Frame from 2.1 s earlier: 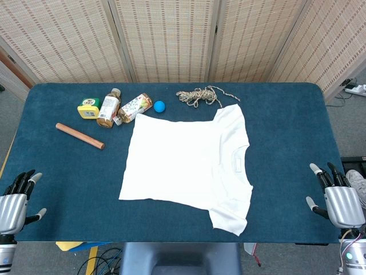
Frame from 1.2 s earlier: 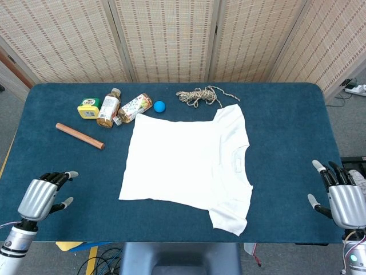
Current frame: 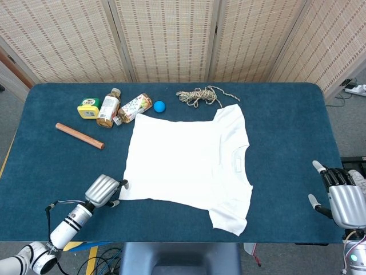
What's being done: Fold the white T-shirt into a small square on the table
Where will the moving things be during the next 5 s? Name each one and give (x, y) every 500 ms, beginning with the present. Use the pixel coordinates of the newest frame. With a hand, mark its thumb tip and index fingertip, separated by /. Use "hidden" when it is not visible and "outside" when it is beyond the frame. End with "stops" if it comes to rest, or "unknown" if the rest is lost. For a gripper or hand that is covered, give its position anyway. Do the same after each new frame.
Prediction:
left robot hand: (119, 202)/(127, 188) (121, 200)/(129, 187) (125, 196)/(130, 188) (128, 193)/(130, 191) (131, 195)/(133, 193) (130, 195)/(133, 194) (129, 195)/(132, 194) stops
right robot hand: (309, 195)/(313, 162) (310, 194)/(314, 161) (311, 195)/(316, 161) (311, 195)/(316, 162) (290, 205)/(288, 173) (269, 207)/(260, 191) (257, 207)/(249, 194) (253, 207)/(246, 194) (250, 205)/(244, 193) (247, 202)/(242, 194) (245, 201)/(242, 196)

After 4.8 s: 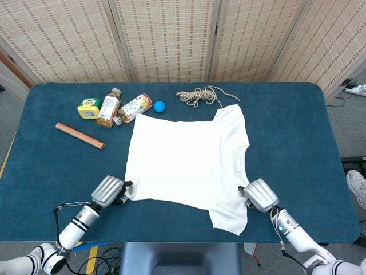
white T-shirt: (191, 165) (191, 165) (190, 172) (189, 184) (188, 195) (186, 204) (186, 212) (191, 205) (191, 197) (190, 192) (190, 191)
left robot hand: (128, 195)/(130, 194) (127, 195)/(129, 192) (116, 203)/(118, 201) (103, 219)/(106, 216) (96, 232)/(99, 229) (91, 243)/(94, 239) (90, 254)/(93, 250) (98, 238)/(101, 235) (102, 210)/(105, 207) (112, 191)/(115, 188) (119, 182)/(122, 179)
right robot hand: (245, 201)/(242, 195) (245, 201)/(242, 197) (249, 210)/(245, 204) (258, 221)/(255, 215) (265, 230)/(262, 225) (268, 241)/(265, 234) (271, 247)/(268, 241) (275, 234)/(273, 228) (267, 219)/(264, 213) (256, 206)/(254, 201) (253, 199)/(251, 193)

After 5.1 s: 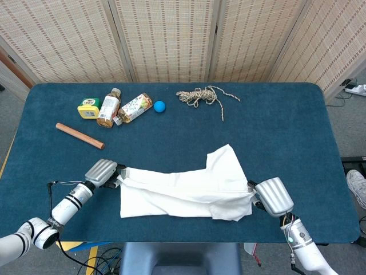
left robot hand: (121, 180)/(124, 178) (122, 176)/(125, 173) (123, 174)/(126, 171) (120, 175)/(128, 154) (113, 175)/(120, 149) (111, 176)/(118, 149) (111, 176)/(118, 150) (112, 178)/(118, 151) (110, 178)/(117, 151) (107, 177)/(112, 149) (102, 176)/(108, 148)
right robot hand: (252, 198)/(250, 191) (247, 190)/(245, 183) (245, 186)/(242, 180) (243, 183)/(241, 177) (242, 181)/(240, 175) (244, 182)/(241, 176) (246, 186)/(244, 180) (252, 191)/(249, 184) (247, 191)/(245, 185) (248, 190)/(239, 161) (249, 192)/(239, 160)

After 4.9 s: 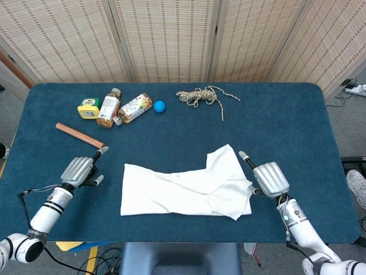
left robot hand: (103, 176)/(109, 147) (99, 178)/(104, 149) (97, 180)/(102, 151) (95, 180)/(99, 151) (95, 180)/(100, 151) (95, 180)/(100, 151) (94, 180)/(99, 151) (91, 182)/(95, 153) stops
right robot hand: (249, 187)/(240, 152) (248, 211)/(236, 188) (246, 222)/(236, 208) (235, 214)/(230, 207) (234, 211)/(232, 207) (235, 205)/(233, 201) (232, 180)/(229, 178) (229, 165)/(225, 163) (227, 156)/(224, 150) (230, 152)/(226, 133) (233, 154)/(229, 135)

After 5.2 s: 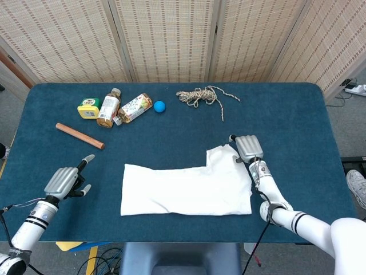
left robot hand: (90, 185)/(94, 155) (89, 186)/(92, 156) (89, 186)/(93, 157) (90, 186)/(93, 156) (91, 186)/(94, 156) (91, 186)/(95, 157) (91, 184)/(95, 155) (89, 188)/(102, 166) (103, 192)/(117, 176) (113, 190)/(128, 178) (119, 191)/(133, 180)
right robot hand: (234, 156)/(230, 140) (228, 156)/(225, 145) (227, 152)/(226, 147) (228, 159)/(226, 154) (233, 181)/(231, 177) (241, 191)/(236, 182) (244, 202)/(227, 170) (251, 180)/(240, 143) (257, 178)/(250, 139) (263, 178)/(258, 139) (266, 178)/(263, 139)

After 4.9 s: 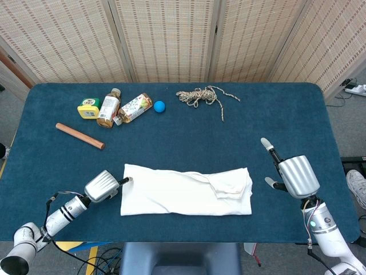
white T-shirt: (186, 191) (186, 191) (186, 191) (186, 191) (186, 192) (178, 192) (159, 193) (147, 194) (159, 194) (171, 194) (174, 194)
left robot hand: (118, 191)/(132, 179) (124, 191)/(138, 180) (127, 192)/(138, 184) (130, 193)/(135, 191) (130, 194)/(134, 194) (116, 193)/(120, 192) (94, 192)/(97, 190) (88, 191)/(92, 189) (125, 191)/(130, 189) (156, 191)/(160, 188) (171, 197)/(175, 194)
right robot hand: (266, 178)/(262, 139) (268, 178)/(266, 138) (269, 178)/(267, 139) (269, 177)/(267, 138) (268, 177)/(267, 137) (265, 177)/(263, 137) (260, 176)/(258, 137) (262, 176)/(262, 137) (274, 175)/(278, 136) (282, 176)/(289, 136) (285, 177)/(293, 137)

